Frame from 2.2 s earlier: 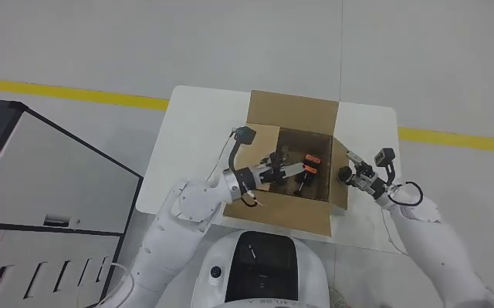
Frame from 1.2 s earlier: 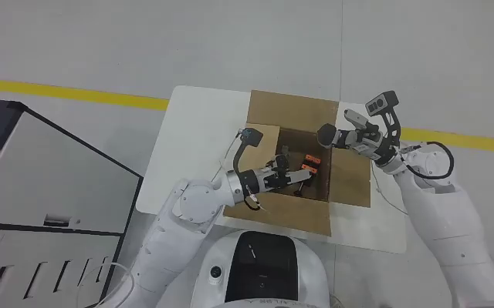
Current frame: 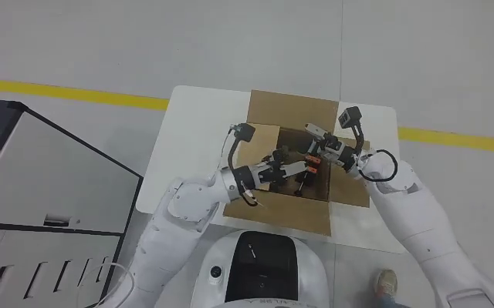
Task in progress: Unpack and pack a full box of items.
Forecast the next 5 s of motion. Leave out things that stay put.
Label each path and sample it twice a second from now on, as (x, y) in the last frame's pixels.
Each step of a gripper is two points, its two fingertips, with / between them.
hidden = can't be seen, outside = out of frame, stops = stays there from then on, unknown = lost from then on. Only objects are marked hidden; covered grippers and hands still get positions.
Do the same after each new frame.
left gripper: (307, 165)/(283, 154) (242, 139)/(226, 145) (244, 137)/(228, 144) (234, 139)/(228, 156) (249, 157)/(242, 172) (249, 156)/(231, 164) (256, 157)/(235, 161) (256, 153)/(233, 156) (236, 136)/(210, 143) (240, 147)/(213, 154) (245, 154)/(218, 160)
right gripper: (306, 126)/(304, 151) (271, 144)/(280, 157) (261, 152)/(277, 169) (251, 139)/(267, 152) (234, 128)/(246, 141) (232, 128)/(240, 142) (274, 120)/(275, 133) (312, 130)/(310, 142) (353, 127)/(340, 138) (372, 133)/(359, 149) (362, 135)/(351, 153)

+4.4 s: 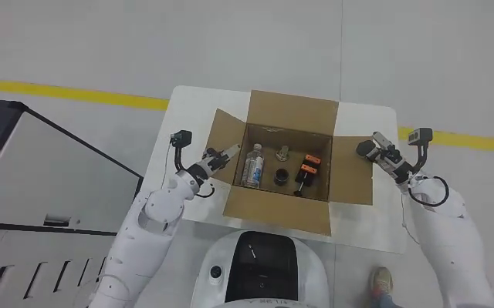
left gripper: (239, 146)/(212, 153) (244, 153)/(217, 159) (249, 160)/(222, 164) (243, 157)/(222, 163) (221, 140)/(214, 153) (198, 122)/(205, 144) (194, 119)/(204, 142) stops
right gripper: (374, 133)/(360, 149) (364, 134)/(353, 152) (353, 136)/(345, 156) (334, 136)/(331, 157) (304, 135)/(307, 153) (273, 134)/(283, 150) (244, 142)/(266, 156) (246, 148)/(264, 157) (249, 150)/(265, 157) (249, 153)/(266, 158) (249, 158)/(267, 161)

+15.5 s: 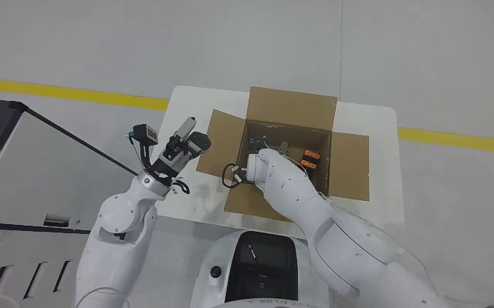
right gripper: (246, 164)/(265, 167) (248, 163)/(266, 167) (249, 164)/(268, 167) (249, 164)/(267, 167) (247, 164)/(266, 167) (248, 163)/(266, 166) (250, 164)/(269, 167) (251, 165)/(269, 168) (249, 163)/(266, 166) (249, 159)/(267, 162) (252, 156)/(271, 158)

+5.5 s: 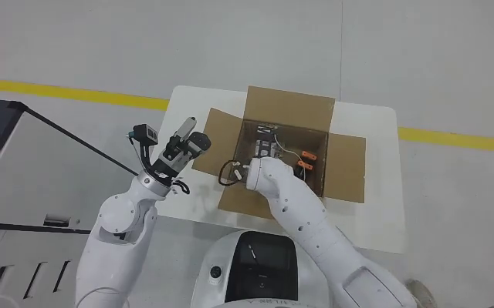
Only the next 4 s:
clear plastic water bottle: (265, 153) (280, 150) (295, 147) (351, 134) (406, 140) (456, 151) (460, 155) (434, 153) (415, 152)
right gripper: (255, 152)/(275, 155) (269, 150)/(291, 152) (283, 149)/(307, 150) (330, 145)/(369, 145) (382, 144)/(423, 154) (431, 144)/(472, 166) (436, 145)/(474, 168) (412, 146)/(445, 164) (396, 147)/(426, 161)

